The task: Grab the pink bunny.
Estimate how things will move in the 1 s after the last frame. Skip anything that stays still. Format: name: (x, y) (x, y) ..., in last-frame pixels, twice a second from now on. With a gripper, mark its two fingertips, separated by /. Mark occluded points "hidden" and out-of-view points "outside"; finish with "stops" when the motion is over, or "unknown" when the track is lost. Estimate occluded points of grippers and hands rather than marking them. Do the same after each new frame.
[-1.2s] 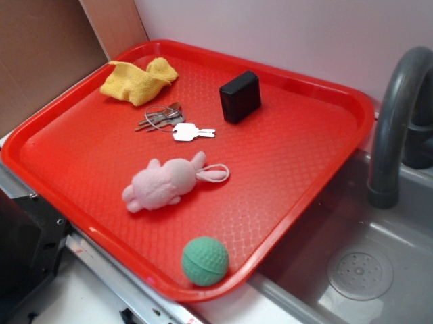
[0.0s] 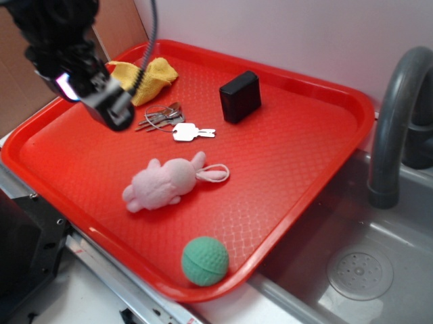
robot's right gripper: (72, 83)/(108, 98) (129, 147)/(164, 173) (145, 179)/(177, 210)

